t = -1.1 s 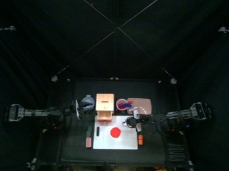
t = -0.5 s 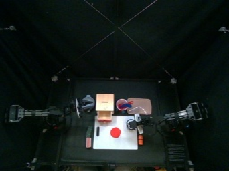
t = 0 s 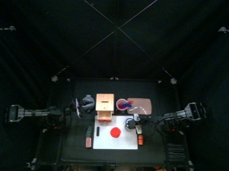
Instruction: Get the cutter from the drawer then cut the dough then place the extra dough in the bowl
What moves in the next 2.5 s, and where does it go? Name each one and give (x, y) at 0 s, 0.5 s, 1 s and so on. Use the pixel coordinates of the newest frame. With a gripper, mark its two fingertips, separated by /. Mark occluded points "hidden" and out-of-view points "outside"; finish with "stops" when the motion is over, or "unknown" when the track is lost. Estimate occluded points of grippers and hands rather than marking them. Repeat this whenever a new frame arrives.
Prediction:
left gripper: (93, 102)/(93, 104) (96, 99)/(96, 100) (102, 94)/(102, 95) (103, 96)/(103, 97) (103, 97)/(102, 98) (103, 98)/(101, 99)
right gripper: (129, 129)/(129, 123) (128, 128)/(127, 123) (122, 128)/(121, 123) (114, 128)/(114, 126) (110, 124)/(109, 122) (106, 119)/(106, 117)

